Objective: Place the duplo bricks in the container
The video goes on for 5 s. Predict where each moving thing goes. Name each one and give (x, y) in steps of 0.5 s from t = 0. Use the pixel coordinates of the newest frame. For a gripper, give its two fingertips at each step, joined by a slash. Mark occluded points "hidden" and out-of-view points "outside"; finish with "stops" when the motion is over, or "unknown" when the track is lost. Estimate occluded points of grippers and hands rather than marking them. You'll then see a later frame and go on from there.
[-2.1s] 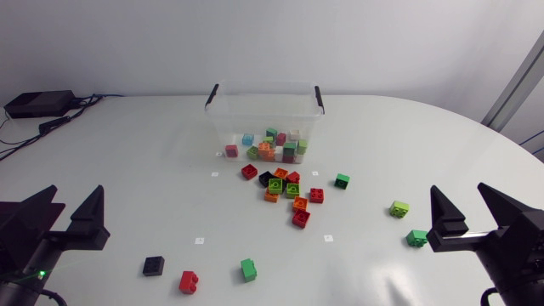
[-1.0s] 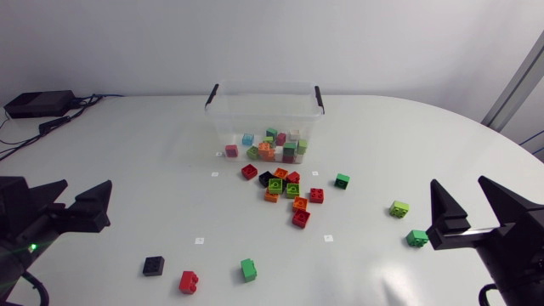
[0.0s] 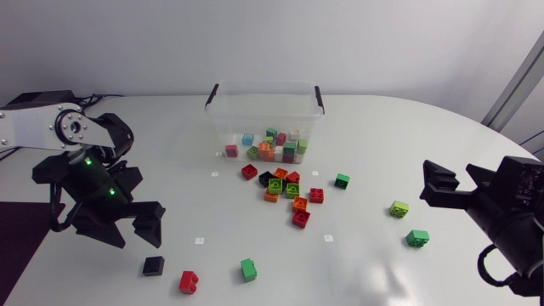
black duplo brick: (154, 266) (154, 266) (150, 265) (146, 264) (148, 262) (149, 262) (149, 262) (154, 243) (160, 212) (164, 174) (170, 138)
robot's left gripper: (123, 249)/(160, 250) (129, 267)/(166, 268) (137, 271)/(166, 271) (139, 263)/(155, 262) (138, 258)/(165, 260) (130, 262)/(162, 264) (142, 266)/(159, 266) (150, 251)/(163, 251) (154, 215)/(166, 215) (159, 176)/(171, 176) (164, 144)/(176, 144)
robot's right gripper: (419, 165)/(463, 170) (420, 162)/(465, 168) (426, 160)/(470, 167) (427, 159)/(472, 166) (429, 158)/(474, 165) (430, 159)/(475, 166) (426, 163)/(471, 170) (417, 176)/(459, 185) (409, 201)/(443, 209) (403, 232)/(435, 235) (402, 239)/(427, 242)

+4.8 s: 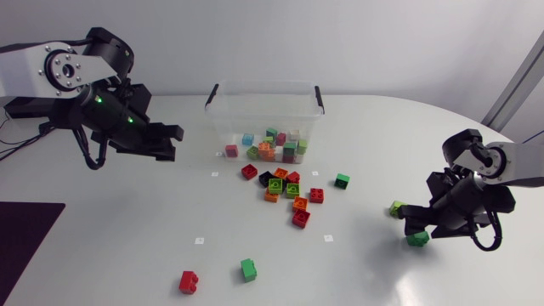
black duplo brick: (166, 153) (177, 115) (207, 103) (226, 94) (250, 141) stops
green duplo brick: (417, 238) (418, 238) (412, 218) (378, 173) (337, 123) (315, 103) (291, 121) (278, 141) (275, 144) stops
robot's left gripper: (162, 158)/(174, 158) (172, 120)/(185, 119) (202, 107)/(214, 107) (222, 96)/(234, 96) (202, 95)/(233, 100) (178, 140)/(205, 165) (179, 215)/(187, 256) (184, 251)/(176, 303) (192, 259)/(182, 304) (194, 265)/outside (193, 274)/(191, 289)
robot's right gripper: (402, 237)/(430, 240) (406, 241)/(422, 243) (401, 223)/(414, 223) (368, 178)/(380, 178) (327, 128)/(339, 128) (306, 100)/(318, 100) (285, 99)/(300, 98) (282, 101)/(313, 98) (310, 131)/(346, 125) (342, 180)/(378, 172) (370, 209)/(407, 206)

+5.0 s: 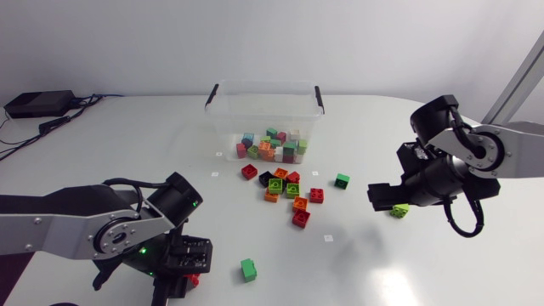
red duplo brick: (190, 278) (200, 241) (214, 159) hidden hidden hidden hidden (255, 143) stops
lime duplo brick: (399, 209) (399, 209) (399, 209) (402, 206) (406, 204) (402, 192) (366, 143) (328, 101) (304, 96) (273, 133) (269, 135)
robot's left gripper: (193, 274)/(191, 289) (202, 239)/(202, 254) (215, 159)/(221, 171) (218, 115)/(227, 123) (227, 84)/(237, 90) (238, 83)/(248, 88) (218, 92)/(246, 101) (202, 116)/(230, 138) (218, 188)/(234, 226) (227, 227)/(239, 269) (231, 247)/(247, 285)
robot's right gripper: (370, 209)/(407, 206) (382, 207)/(420, 211) (381, 208)/(413, 217) (381, 211)/(406, 219) (388, 211)/(403, 215) (395, 196)/(408, 200) (358, 140)/(370, 142) (319, 104)/(331, 105) (295, 100)/(307, 101) (286, 95)/(315, 97) (314, 98)/(349, 99)

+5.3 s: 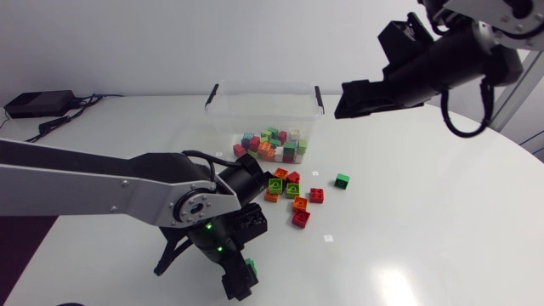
green duplo brick: (248, 270) (248, 270) hidden hidden (231, 216) (226, 184) (218, 175) hidden (230, 99) (235, 107) (239, 144)
green duplo brick: hidden hidden hidden hidden hidden hidden hidden hidden (309, 252) (311, 183) (303, 128)
robot's left gripper: (230, 253)/(245, 289) (236, 257)/(249, 287) (245, 263)/(251, 276) (240, 258)/(246, 270) (226, 213)/(234, 223) (220, 183)/(229, 191) (212, 175)/(221, 183) (213, 131)/(224, 136) (222, 101)/(233, 103) (220, 94)/(239, 96) (197, 98)/(230, 108)
robot's right gripper: (333, 122)/(368, 117) (346, 221)/(370, 188) (336, 292)/(344, 244) outside/(328, 274) outside/(312, 288) outside/(318, 297) outside outside/(312, 303) (311, 271)/(317, 255) (309, 201)/(318, 189) (302, 138)/(312, 132)

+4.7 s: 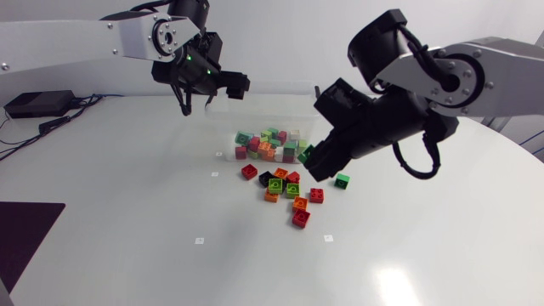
green duplo brick: (243, 139) (236, 147) stops
green duplo brick: (308, 156) (300, 110) hidden hidden (273, 133) (274, 141) stops
robot's left gripper: (216, 96)/(244, 99) (187, 121)/(217, 141) (194, 190)/(218, 219) (189, 238)/(220, 259) (193, 269)/(224, 289) outside outside outside outside (203, 301)/outside (225, 200)/(234, 202)
robot's right gripper: (306, 170)/(315, 161) (297, 121)/(307, 115) (289, 108)/(299, 104) (286, 97)/(295, 93) (273, 96)/(297, 87) (283, 99)/(311, 89) (303, 96)/(334, 87) (319, 99)/(350, 90) (320, 100)/(352, 90) (335, 148)/(363, 131) (340, 197)/(357, 178)

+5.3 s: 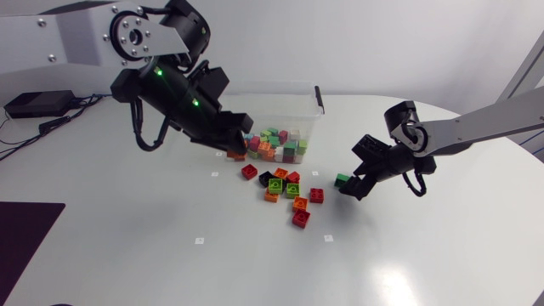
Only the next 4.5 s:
orange duplo brick: (237, 150) (242, 104) (241, 117) (238, 133) stops
green duplo brick: (342, 181) (342, 181) (342, 181) (342, 181) hidden hidden hidden (385, 186) stops
robot's left gripper: (236, 156)/(244, 157) (241, 108)/(250, 108) (235, 97)/(245, 97) (220, 88)/(248, 90) (193, 104)/(225, 119) (205, 148)/(231, 171) (212, 158)/(237, 182) (215, 163)/(239, 188) (214, 167)/(238, 192) (213, 173)/(237, 198)
robot's right gripper: (338, 195)/(354, 177) (337, 191)/(345, 181) (344, 172)/(349, 166) (335, 165)/(343, 156) (332, 190)/(344, 178) (334, 188)/(343, 178) (337, 186)/(343, 179) (341, 188)/(351, 178) (372, 181)/(393, 167) (372, 194)/(396, 186)

